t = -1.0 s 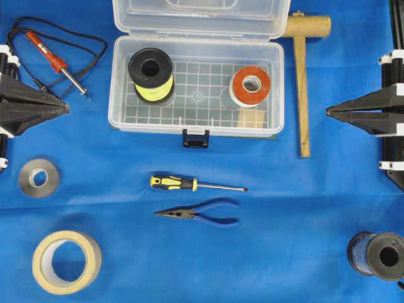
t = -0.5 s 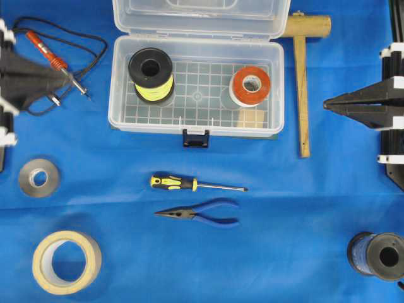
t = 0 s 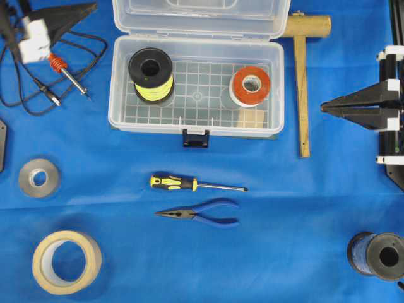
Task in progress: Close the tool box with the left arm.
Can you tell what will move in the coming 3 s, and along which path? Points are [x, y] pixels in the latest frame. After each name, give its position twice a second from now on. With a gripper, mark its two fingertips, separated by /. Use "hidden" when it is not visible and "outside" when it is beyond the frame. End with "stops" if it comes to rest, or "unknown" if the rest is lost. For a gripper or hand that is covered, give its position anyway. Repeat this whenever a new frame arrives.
clear plastic toolbox lid: [201, 14] [201, 14] [201, 14] [202, 14] [204, 15] [204, 24] [199, 67]
robot's left gripper: outside/[104, 11] outside outside outside outside/[180, 4] [164, 41]/[167, 91] [143, 92]/[138, 146]
robot's right gripper: [337, 115]/[336, 107] [332, 118]/[332, 110] [326, 120]/[326, 112] [325, 115]/[325, 107] stops

